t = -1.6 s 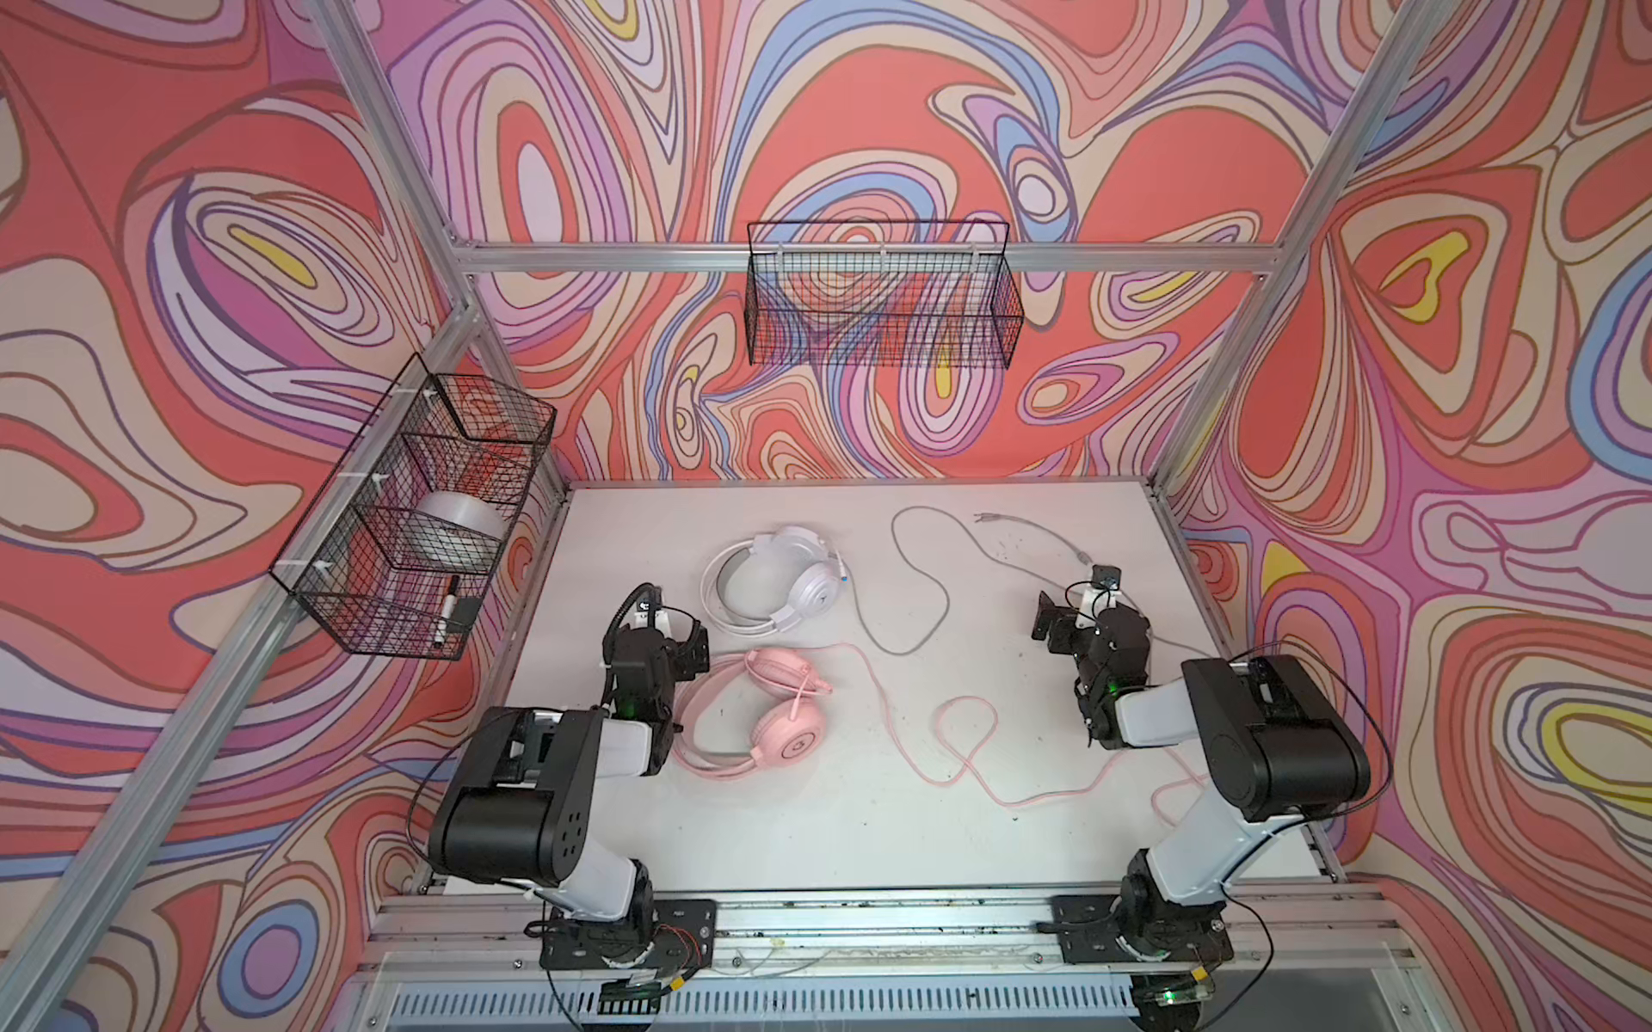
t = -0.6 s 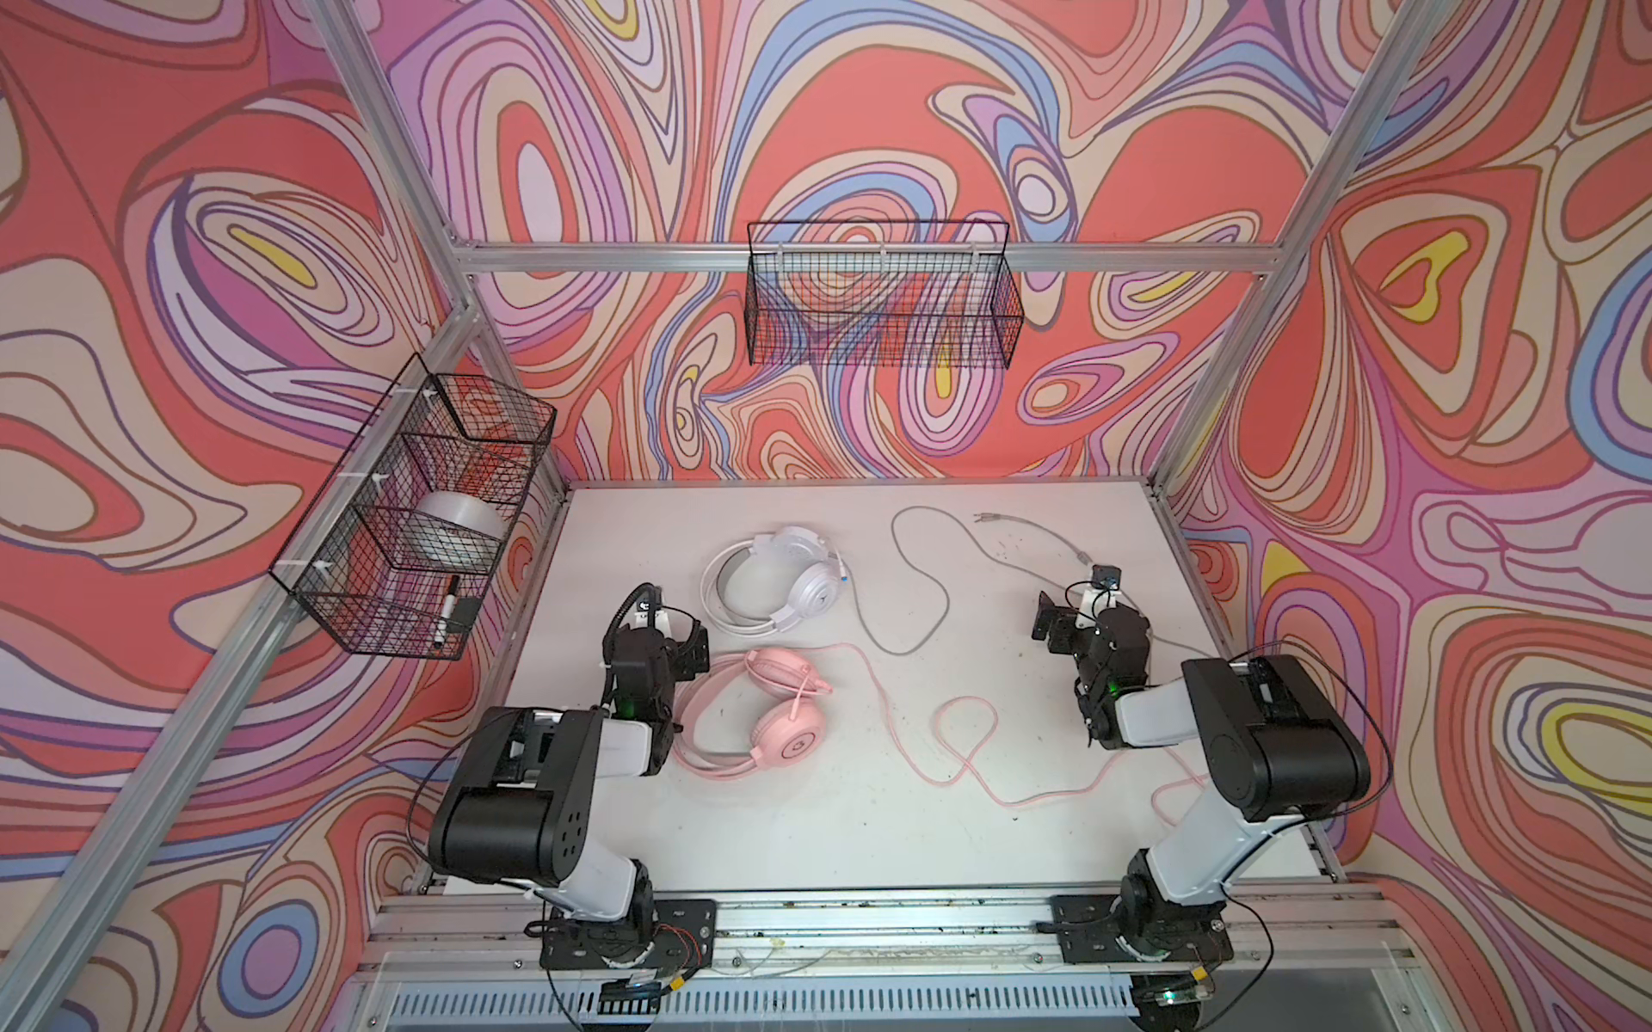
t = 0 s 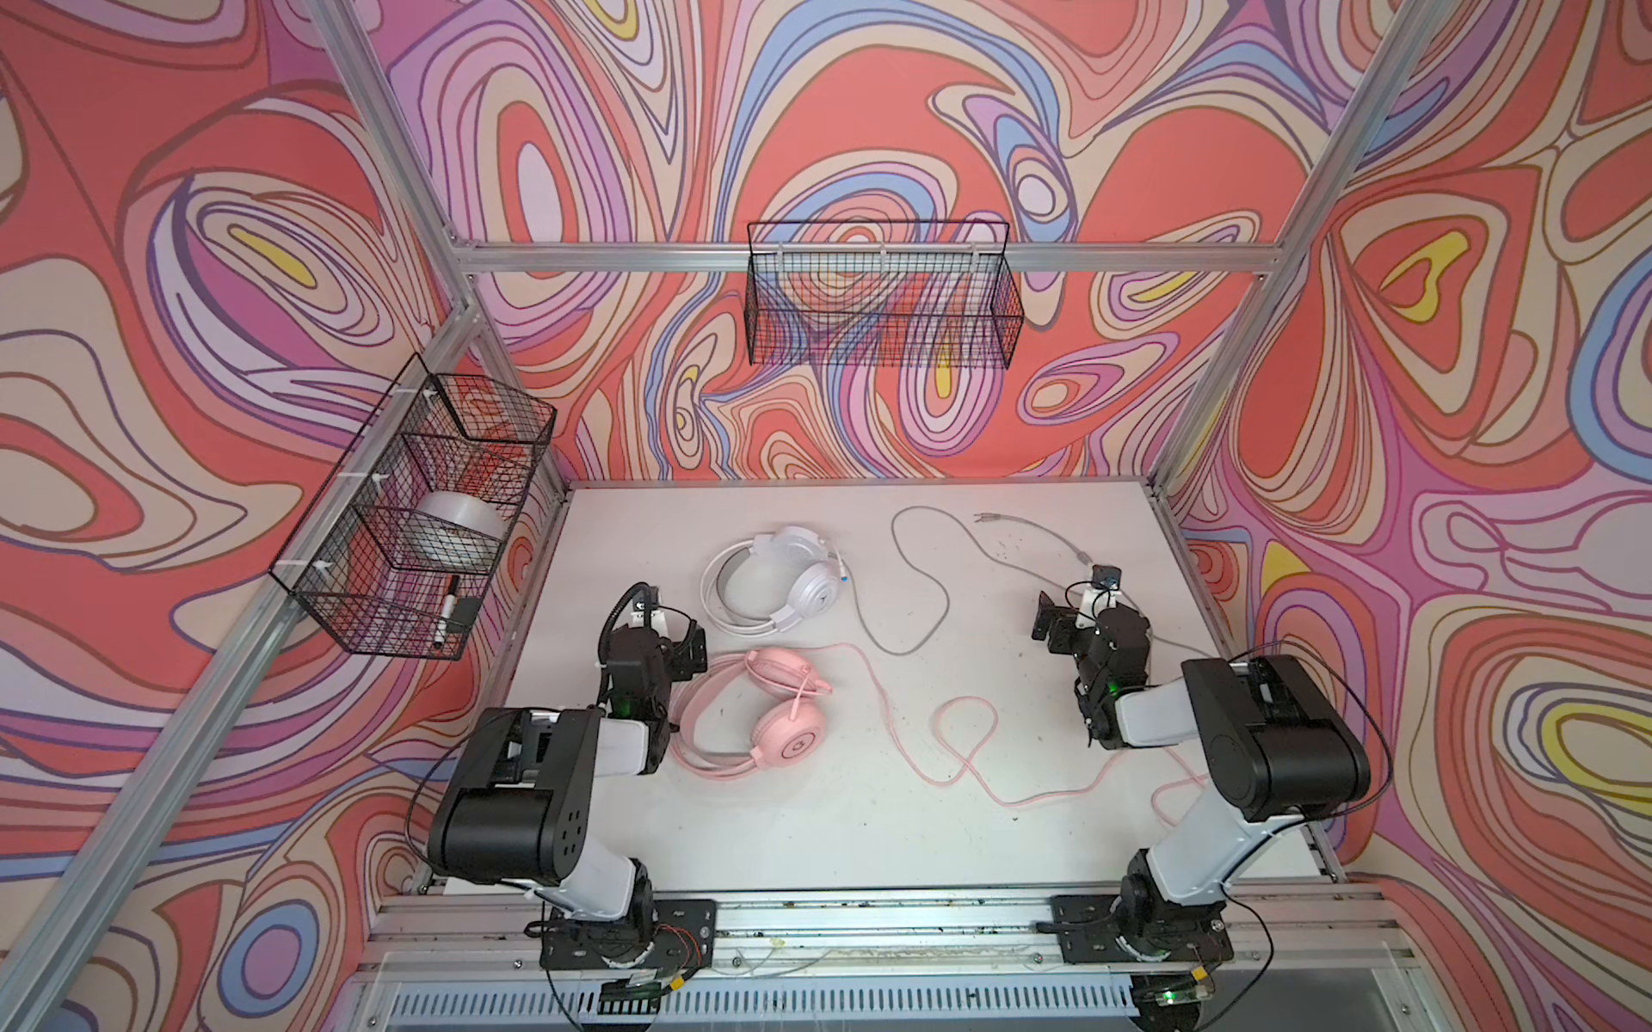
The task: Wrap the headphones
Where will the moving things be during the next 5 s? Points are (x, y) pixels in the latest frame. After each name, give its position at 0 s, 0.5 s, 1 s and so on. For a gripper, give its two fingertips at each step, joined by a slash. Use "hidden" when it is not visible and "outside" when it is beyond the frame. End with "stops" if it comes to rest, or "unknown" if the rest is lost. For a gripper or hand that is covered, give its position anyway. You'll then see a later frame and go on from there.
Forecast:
robot's left gripper: (632, 627)/(694, 624) (626, 618)/(690, 614) (594, 533)/(667, 521) (602, 625)/(670, 601) (631, 714)/(691, 684) (652, 760)/(703, 732) (662, 761)/(706, 740) (664, 763)/(701, 747) (669, 766)/(708, 749) (676, 762)/(696, 753) (683, 756)/(684, 755)
robot's right gripper: (1043, 595)/(1104, 601) (1053, 599)/(1115, 607) (1077, 520)/(1144, 531) (1044, 561)/(1106, 569) (1001, 593)/(1063, 593) (988, 601)/(1050, 600) stops

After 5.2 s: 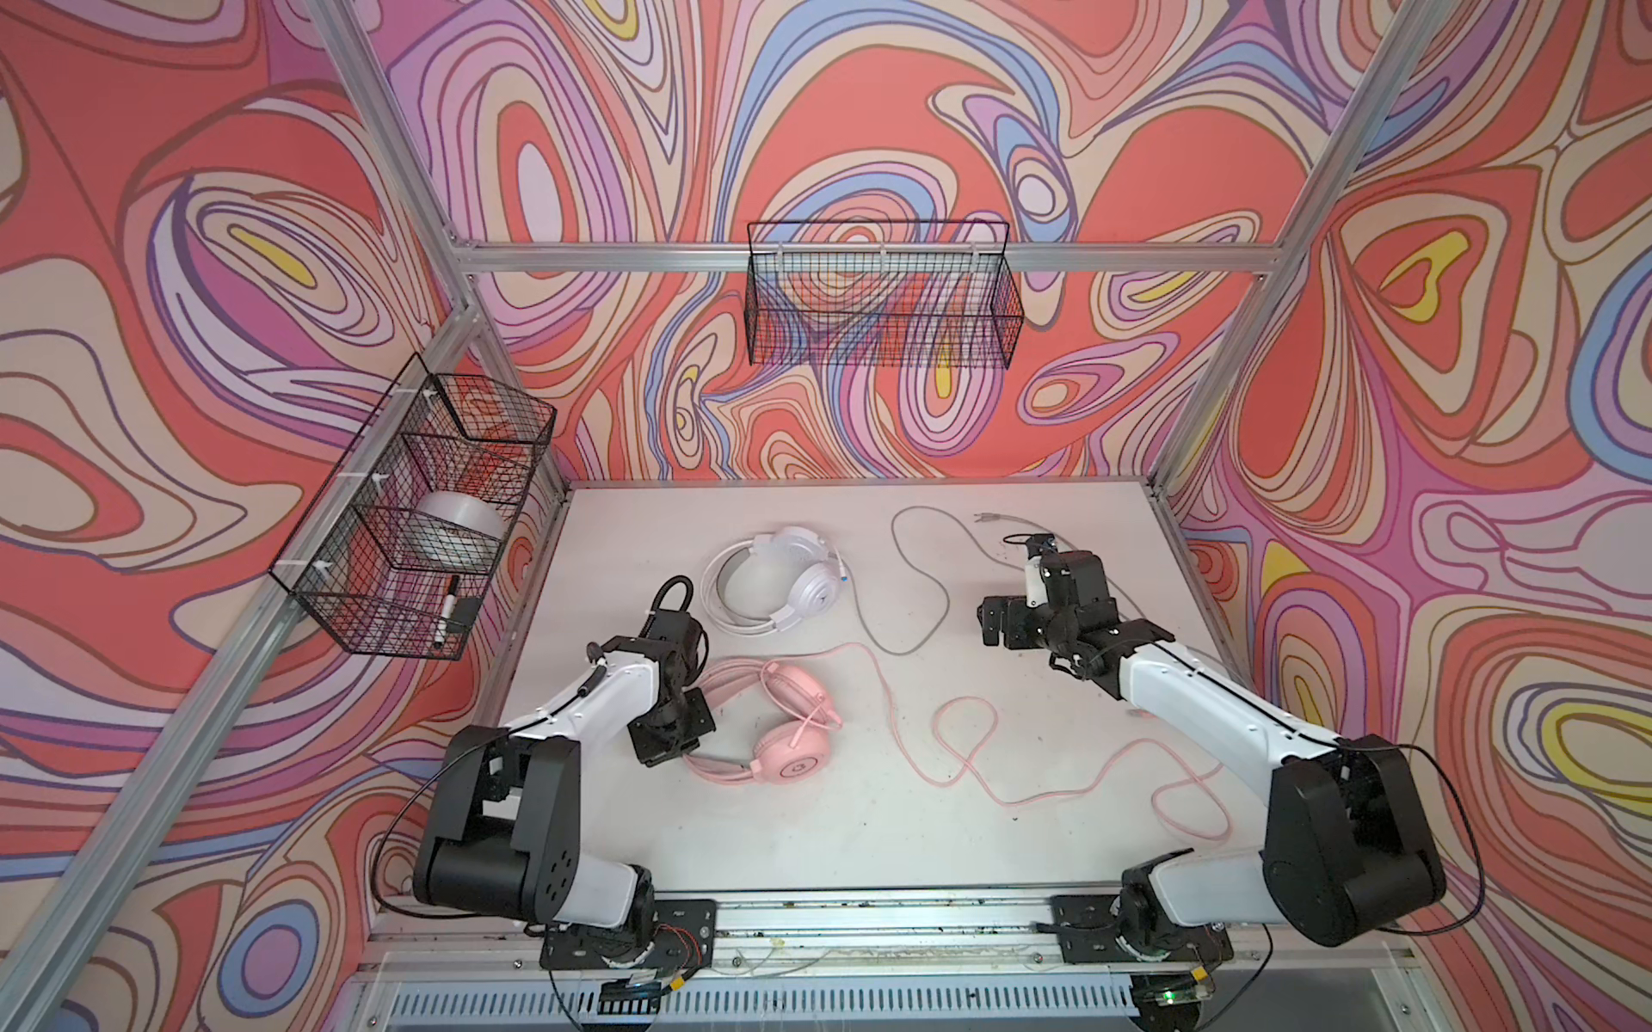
pink headphones with cable: (767, 720) (774, 673) (784, 638) (788, 610) (790, 586) (773, 562) (761, 554) (761, 564) (761, 574) (769, 586) (782, 598)
robot's left gripper: (682, 753)/(685, 752) (689, 695)/(692, 694) (698, 657)/(701, 656) (704, 628)/(707, 627) (704, 607)/(707, 606) (685, 582)/(688, 580) (672, 581)/(675, 579) (674, 595)/(676, 593) (675, 611)/(678, 610) (681, 629)/(684, 627) (701, 636)/(703, 634)
robot's right gripper: (979, 612)/(1039, 610) (938, 639)/(986, 625) (891, 674)/(928, 659) (867, 708)/(898, 697) (861, 717)/(880, 710) (869, 725)/(881, 720) (883, 731)/(891, 728) (892, 739)/(894, 738) (880, 726)/(881, 725) (867, 740)/(868, 738) (844, 742)/(844, 739)

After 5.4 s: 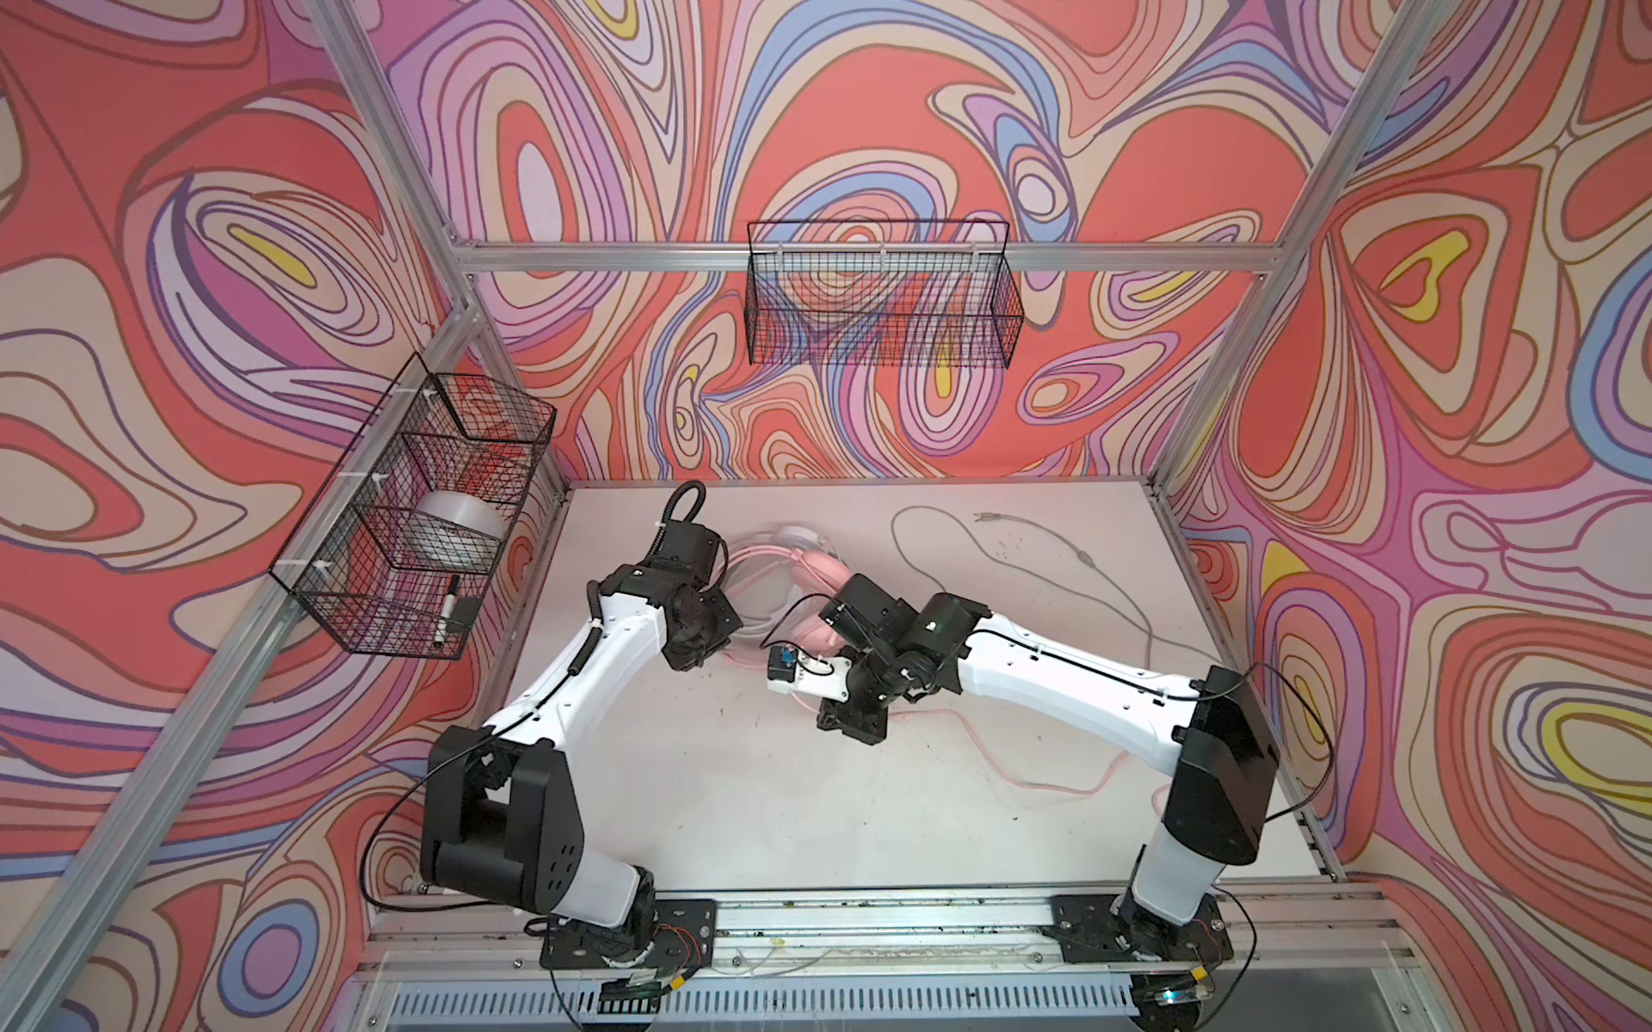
pink headphones with cable: (790, 606) (799, 620) (806, 640) (809, 654) (815, 667) (819, 667) (822, 668) (824, 673) (828, 676) (834, 671) (822, 636)
robot's left gripper: (716, 643)/(719, 641) (723, 650)/(726, 648) (724, 661)/(727, 660) (733, 665)/(736, 664) (733, 666)/(735, 666) (739, 664)/(743, 664) (742, 660)/(745, 660) (745, 662)/(748, 661) (751, 667)/(754, 667) (758, 665)/(761, 665) (744, 640)/(747, 639)
robot's right gripper: (822, 727)/(823, 724) (810, 694)/(811, 691) (826, 675)/(827, 672) (844, 640)/(844, 637) (854, 601)/(855, 599) (855, 608)/(856, 605) (855, 616)/(856, 614) (860, 626)/(864, 623) (878, 641)/(884, 636) (892, 673)/(898, 670) (895, 683)/(901, 680)

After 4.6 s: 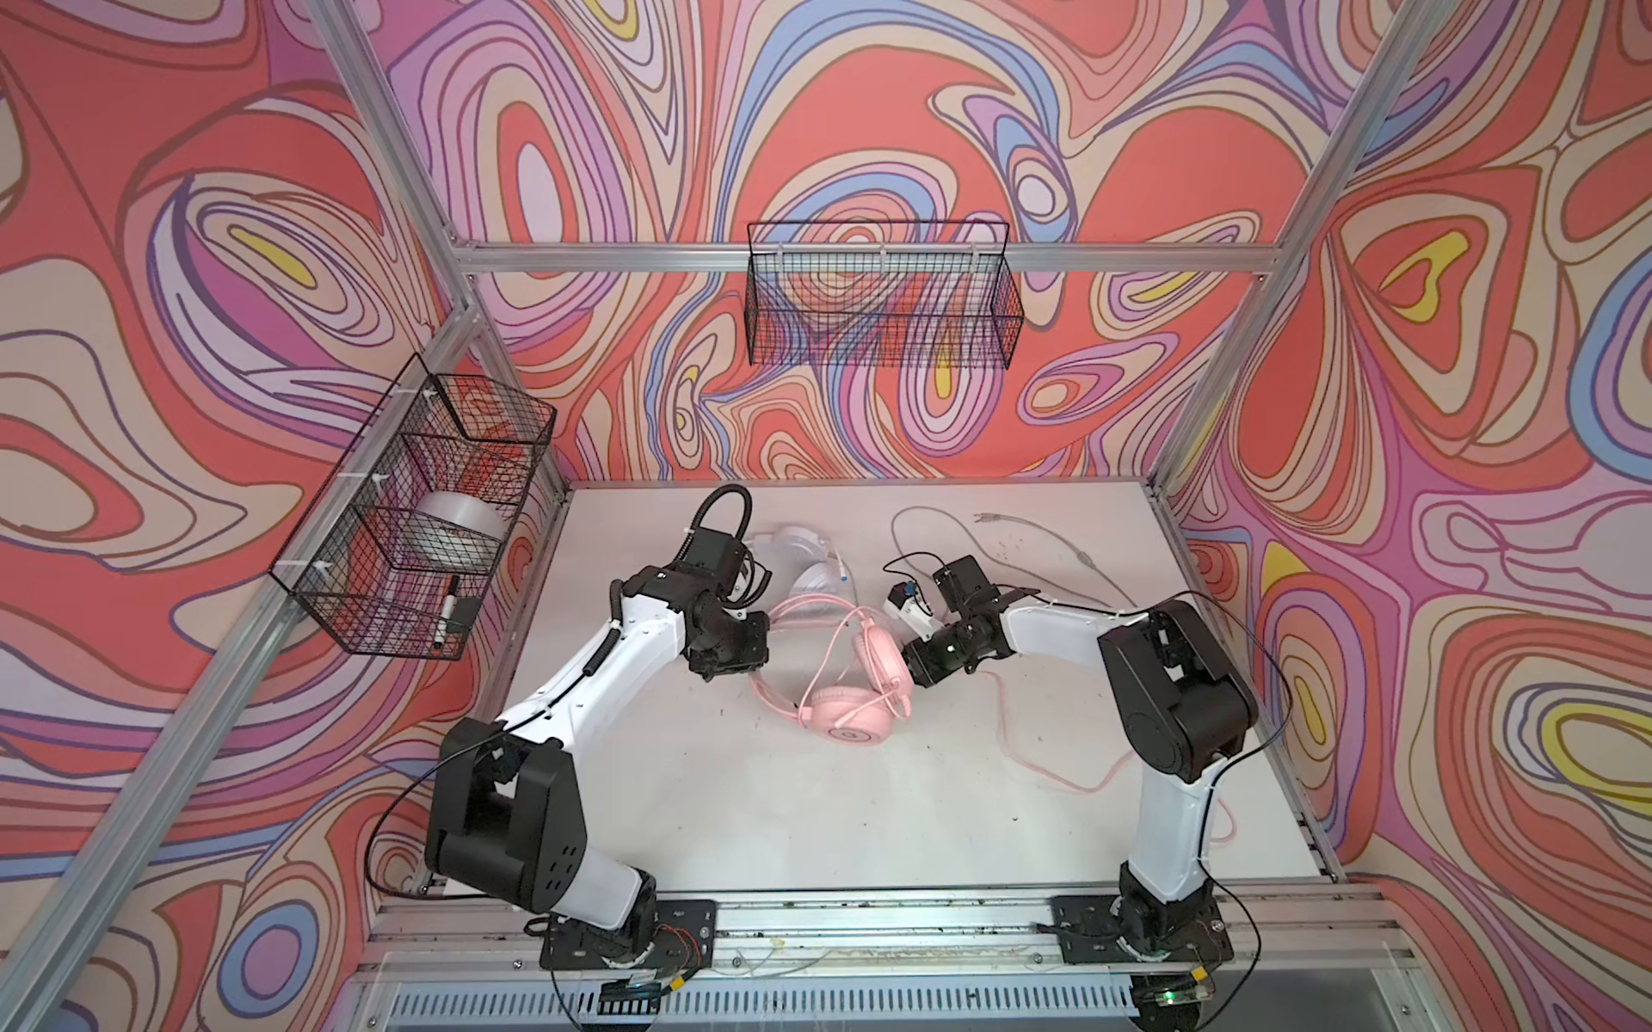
pink headphones with cable: (836, 668) (817, 625) (799, 598) (782, 585) (766, 573) (762, 571) (759, 570) (759, 570) (759, 571) (763, 577) (777, 594)
robot's left gripper: (758, 662)/(761, 662) (738, 635)/(740, 634) (719, 621)/(722, 620) (698, 617)/(700, 615) (690, 612)/(692, 610) (687, 610)/(689, 608) (683, 611)/(686, 608) (682, 611)/(684, 609) (682, 614)/(685, 612) (682, 619)/(684, 617) (708, 631)/(711, 629)
robot's right gripper: (894, 677)/(900, 673) (896, 685)/(902, 682) (900, 694)/(906, 692) (900, 696)/(907, 693) (904, 707)/(913, 705) (908, 709)/(918, 707) (916, 708)/(929, 705) (928, 712)/(935, 710) (923, 723)/(925, 722) (884, 721)/(885, 719) (852, 691)/(853, 688)

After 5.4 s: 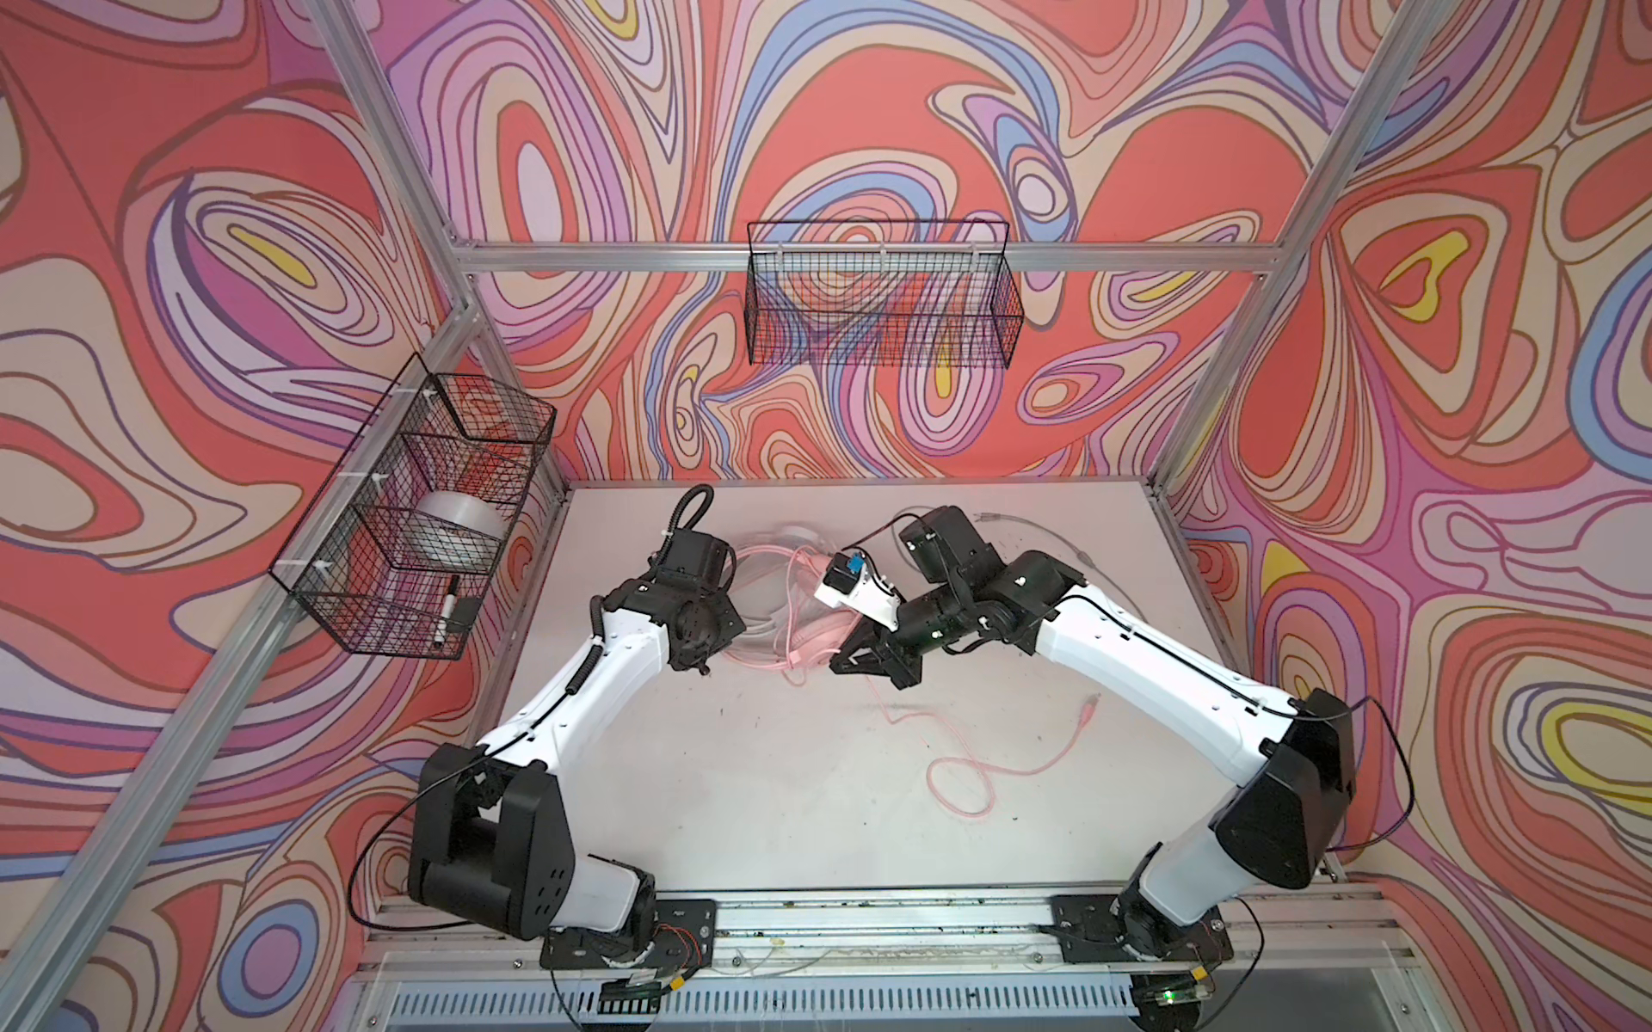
pink headphones with cable: (787, 606) (805, 640) (815, 665) (826, 675) (837, 680) (839, 689) (836, 680) (831, 663) (815, 633) (802, 608) (792, 597)
robot's left gripper: (715, 637)/(718, 635) (719, 657)/(722, 656) (729, 668)/(732, 667) (747, 670)/(750, 669) (759, 675)/(762, 674) (763, 681)/(766, 681) (761, 686)/(764, 685) (757, 668)/(760, 667) (738, 649)/(741, 648) (731, 634)/(733, 633) (720, 623)/(723, 621)
robot's right gripper: (834, 669)/(834, 666) (838, 638)/(839, 635) (845, 603)/(846, 600) (857, 601)/(859, 600) (860, 610)/(862, 609) (878, 611)/(884, 609) (891, 617)/(898, 615) (903, 656)/(911, 655) (909, 672)/(918, 672) (917, 686)/(927, 686) (923, 697)/(934, 696)

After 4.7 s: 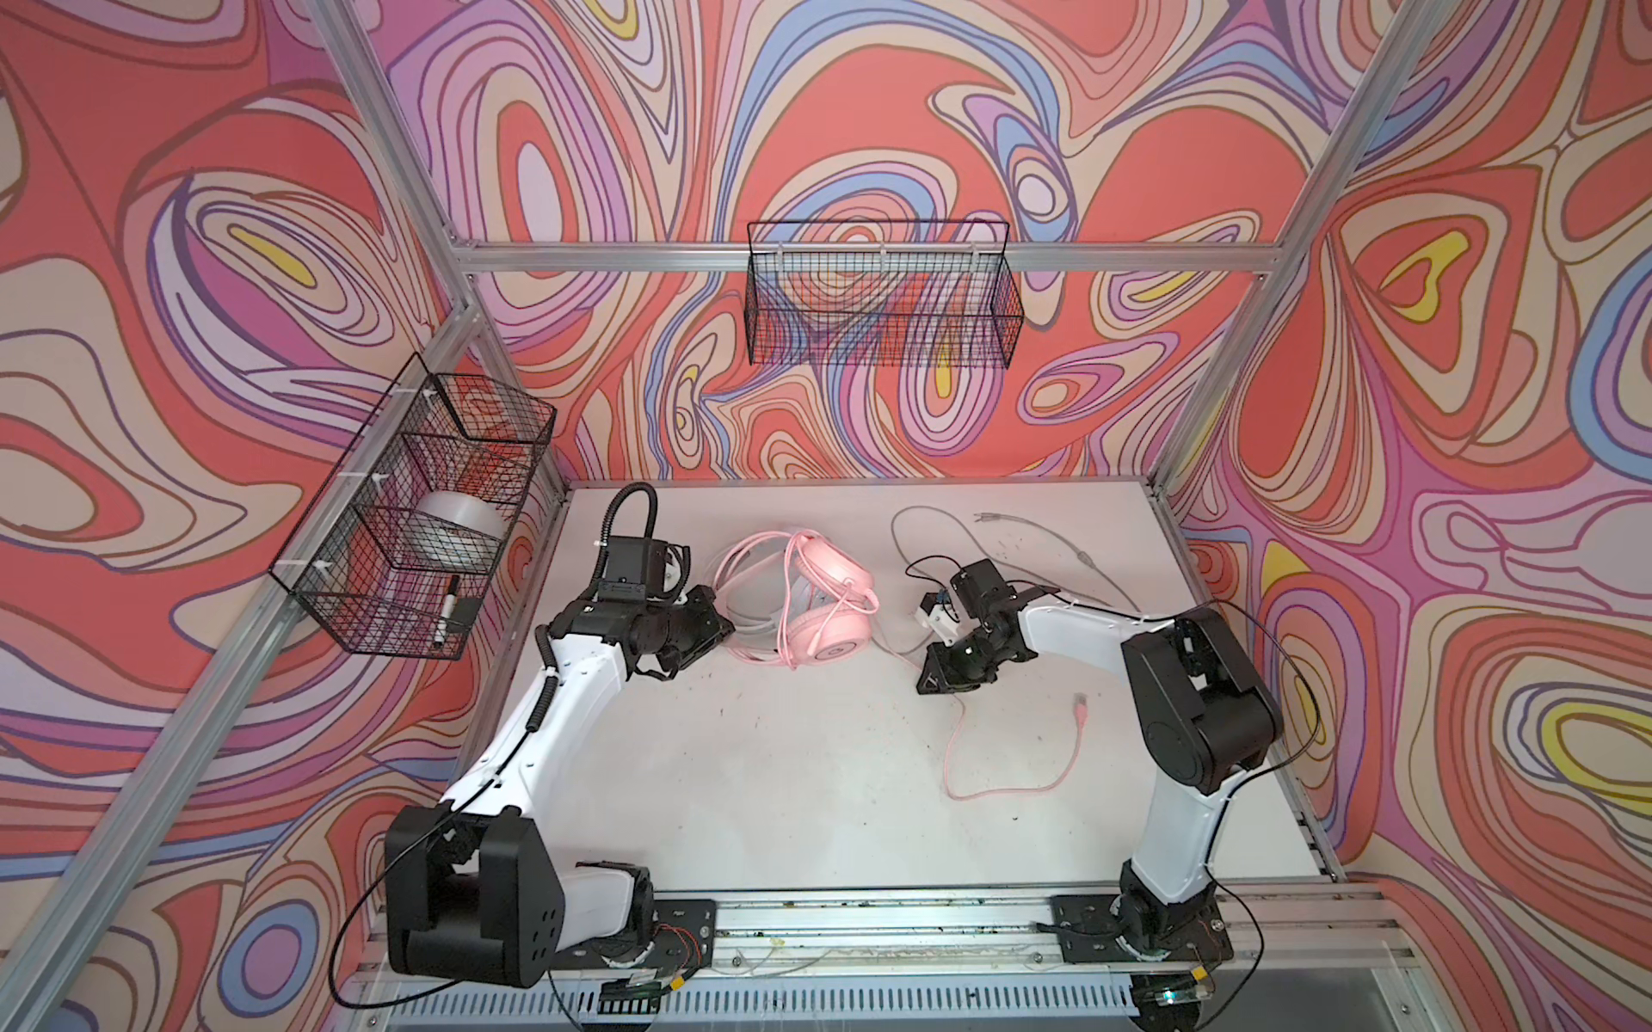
pink headphones with cable: (798, 601) (788, 594) (779, 586) (773, 581) (780, 586) (791, 610) (798, 626) (803, 638) (808, 648) (814, 656) (818, 660)
robot's left gripper: (730, 630)/(732, 628) (719, 621)/(721, 618) (715, 624)/(717, 622) (704, 625)/(706, 623) (706, 630)/(708, 627) (720, 644)/(722, 642) (717, 654)/(719, 652) (721, 658)/(724, 656) (719, 669)/(722, 668) (731, 664)/(734, 664) (741, 664)/(743, 663)
robot's right gripper: (919, 690)/(929, 689) (925, 702)/(936, 701) (925, 705)/(927, 705) (923, 698)/(925, 697) (882, 696)/(883, 694) (854, 657)/(855, 655) (842, 670)/(843, 668) (825, 645)/(826, 643) (835, 589)/(836, 588) stops

